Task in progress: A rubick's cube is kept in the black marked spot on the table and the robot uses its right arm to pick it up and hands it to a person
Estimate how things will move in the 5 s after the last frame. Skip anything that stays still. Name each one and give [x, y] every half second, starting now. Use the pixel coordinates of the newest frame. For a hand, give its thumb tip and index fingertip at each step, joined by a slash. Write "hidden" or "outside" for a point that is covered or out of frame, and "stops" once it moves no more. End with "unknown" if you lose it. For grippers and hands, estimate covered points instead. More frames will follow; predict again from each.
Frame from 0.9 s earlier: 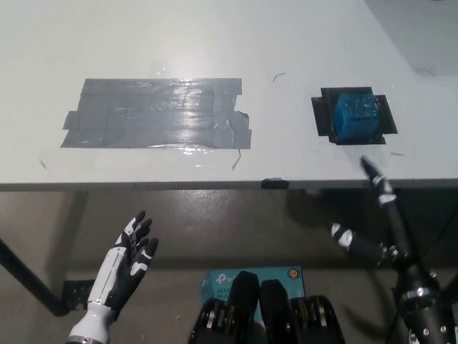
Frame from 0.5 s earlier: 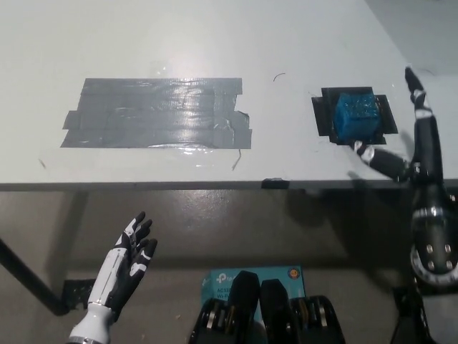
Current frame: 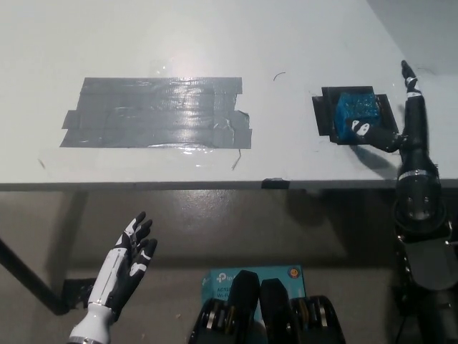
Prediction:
blue Rubik's cube: [356, 117] [356, 117] [356, 117] [355, 115] [353, 111] [349, 108] [349, 102] [359, 96] [366, 66] [372, 22] [347, 35]
left robot hand: [155, 241]/[143, 213] [155, 239]/[144, 211] [156, 236]/[145, 208] [158, 236]/[146, 207] [158, 232]/[147, 203] [158, 231]/[147, 203] [158, 230]/[147, 201] [159, 226]/[147, 198] [158, 226]/[147, 198] [159, 224]/[147, 196] [158, 221]/[148, 193]
right robot hand: [348, 123]/[404, 62] [331, 129]/[383, 71] [330, 134]/[372, 79] [328, 131]/[370, 78] [326, 125]/[368, 75] [329, 114]/[364, 76] [334, 101]/[370, 80] [347, 93]/[379, 73] [362, 56]/[384, 36] [370, 5]/[400, 0] [342, 14]/[376, 1]
human hand: outside outside outside outside outside outside outside outside outside [250, 58]/[265, 111] [250, 70]/[268, 119]

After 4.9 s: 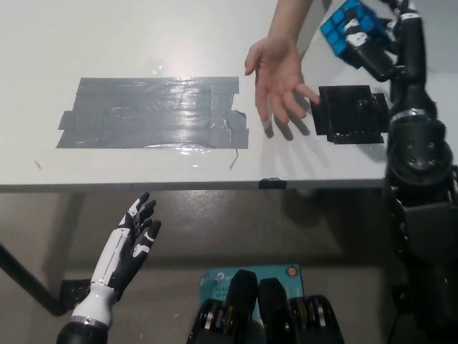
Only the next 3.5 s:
blue Rubik's cube: [353, 34] [323, 40] [299, 44] hidden hidden hidden hidden hidden
left robot hand: [158, 221]/[147, 193] [160, 221]/[148, 192] [161, 221]/[149, 191] [162, 220]/[150, 190] [162, 220]/[150, 192] [164, 221]/[150, 193] [165, 218]/[151, 189] [166, 216]/[152, 186]
right robot hand: [349, 12]/[384, 0] [314, 22]/[344, 4] [285, 29]/[313, 8] [274, 40]/[311, 3] [285, 75]/[325, 26] [311, 157]/[357, 90] [333, 185]/[379, 122] [346, 192]/[389, 135]
human hand: [247, 73]/[265, 125] [265, 57]/[280, 98] [279, 45]/[293, 77] outside outside outside outside outside

